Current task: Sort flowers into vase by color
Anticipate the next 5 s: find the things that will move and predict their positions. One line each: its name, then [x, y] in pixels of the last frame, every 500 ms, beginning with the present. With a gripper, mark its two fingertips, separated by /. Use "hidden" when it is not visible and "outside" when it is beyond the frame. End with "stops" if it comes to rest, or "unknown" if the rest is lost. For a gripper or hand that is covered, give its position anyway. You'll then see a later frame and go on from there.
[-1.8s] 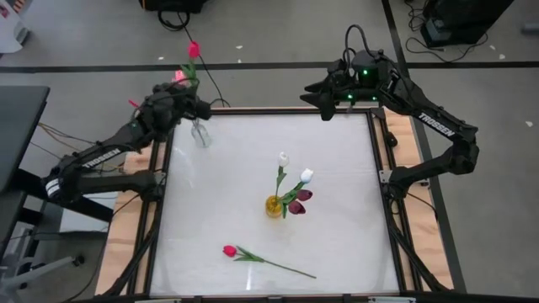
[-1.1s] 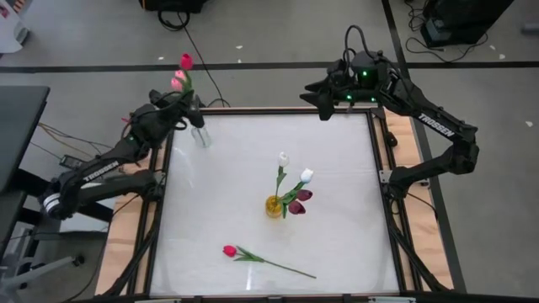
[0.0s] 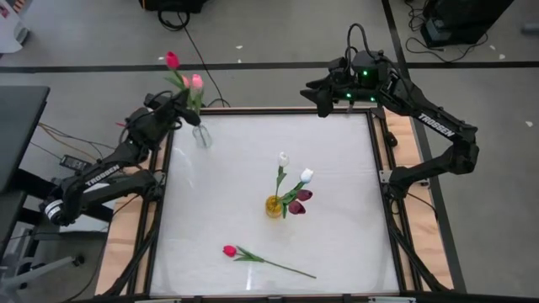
red tulip: [182, 87] [182, 86] [182, 85] [183, 88] [187, 95] [193, 103] [196, 108] stops
robot's left gripper: [188, 89]/[188, 89] [187, 87]/[187, 88] [187, 93]/[187, 93] [188, 92]/[189, 92] [190, 100]/[193, 101] [185, 109]/[195, 112] [188, 125]/[197, 127] [211, 162]/[217, 161] [238, 214]/[244, 211] [246, 239]/[251, 241] [249, 242]/[250, 249]
robot's right gripper: [300, 93]/[306, 86] [300, 94]/[306, 87] [301, 91]/[307, 84] [301, 91]/[307, 84] [300, 92]/[305, 85] [299, 83]/[305, 78] [302, 97]/[311, 93] [318, 115]/[327, 109] [326, 114]/[335, 107] [324, 121]/[329, 112] [326, 123]/[332, 114]

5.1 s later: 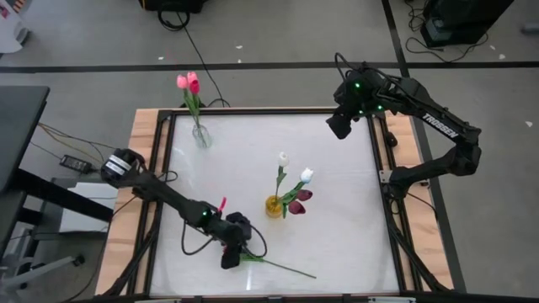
red tulip: [259, 259] [244, 243] [229, 228] [221, 217] [222, 216] [222, 216] [222, 207] [220, 191] [219, 176] [198, 133] [177, 90]
robot's left gripper: [248, 245]/[247, 252] [235, 251]/[235, 254] [201, 223]/[200, 225] [208, 186]/[204, 191] [218, 200]/[228, 206] [216, 216]/[227, 214] [216, 217]/[225, 214] [221, 212]/[221, 212] [222, 180]/[222, 180] [194, 121]/[195, 121] [175, 90]/[175, 90]
robot's right gripper: [326, 123]/[332, 114] [323, 120]/[330, 112] [321, 117]/[327, 109] [317, 111]/[324, 104] [318, 112]/[325, 106] [318, 114]/[325, 107] [321, 117]/[327, 109] [321, 117]/[327, 109] [321, 117]/[327, 109] [320, 117]/[328, 110] [315, 113]/[322, 107]

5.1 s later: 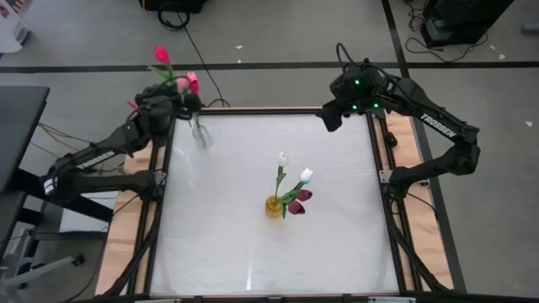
red tulip: [173, 82] [182, 86] [190, 94] [188, 110] stops
robot's left gripper: [175, 85]/[176, 85] [186, 85]/[187, 85] [194, 93]/[194, 93] [186, 103]/[194, 103] [195, 117]/[205, 122] [217, 126]/[219, 131] [227, 148]/[227, 148] [217, 163]/[217, 163] [209, 160]/[209, 160] [206, 161]/[206, 161] [213, 173]/[213, 173]
robot's right gripper: [315, 115]/[322, 108] [317, 119]/[323, 112] [319, 121]/[326, 113] [319, 118]/[326, 111] [326, 104]/[333, 95] [357, 99]/[357, 97] [349, 122]/[349, 121] [347, 146]/[347, 146] [340, 162]/[340, 162] [334, 174]/[334, 174] [337, 173]/[337, 173]

